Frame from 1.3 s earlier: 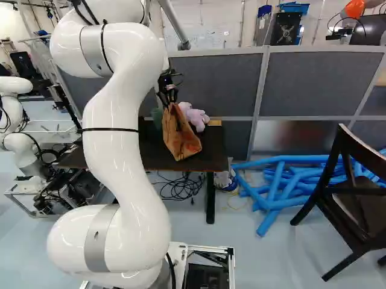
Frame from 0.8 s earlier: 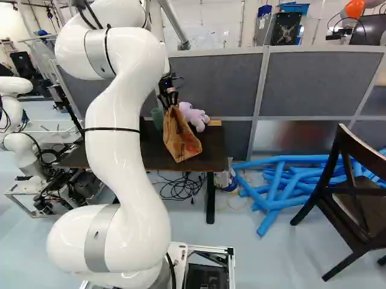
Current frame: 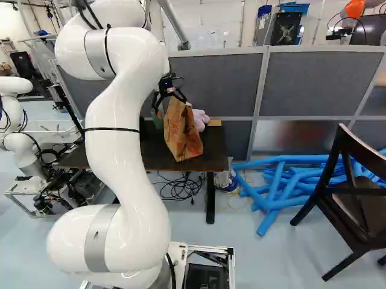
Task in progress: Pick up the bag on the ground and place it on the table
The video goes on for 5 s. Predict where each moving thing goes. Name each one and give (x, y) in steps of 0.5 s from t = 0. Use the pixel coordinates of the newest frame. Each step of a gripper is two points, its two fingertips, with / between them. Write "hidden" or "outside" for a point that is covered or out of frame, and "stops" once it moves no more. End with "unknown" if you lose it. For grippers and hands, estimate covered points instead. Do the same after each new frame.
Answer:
brown paper bag: (182, 130) (182, 130) (182, 130) (182, 130) (182, 130) (182, 130) (183, 127) (185, 122) (186, 118) stops
black gripper with orange fingertips: (160, 119)/(184, 111) (159, 116)/(183, 108) (156, 113)/(182, 105) (153, 109)/(181, 101) (150, 105)/(180, 98) (148, 101)/(178, 93) stops

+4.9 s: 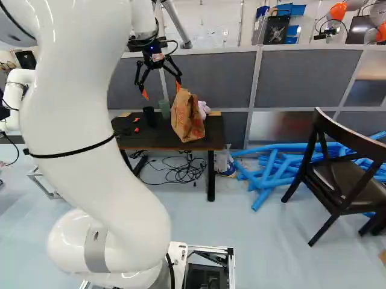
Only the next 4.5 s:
black gripper with orange fingertips: (148, 101)/(178, 93) (150, 104)/(179, 95) (152, 107)/(181, 97) (155, 111)/(183, 101) (159, 116)/(186, 107) (161, 122)/(188, 113) (162, 127)/(189, 120) (161, 132)/(189, 128) (158, 136)/(188, 133) (155, 141)/(188, 139)

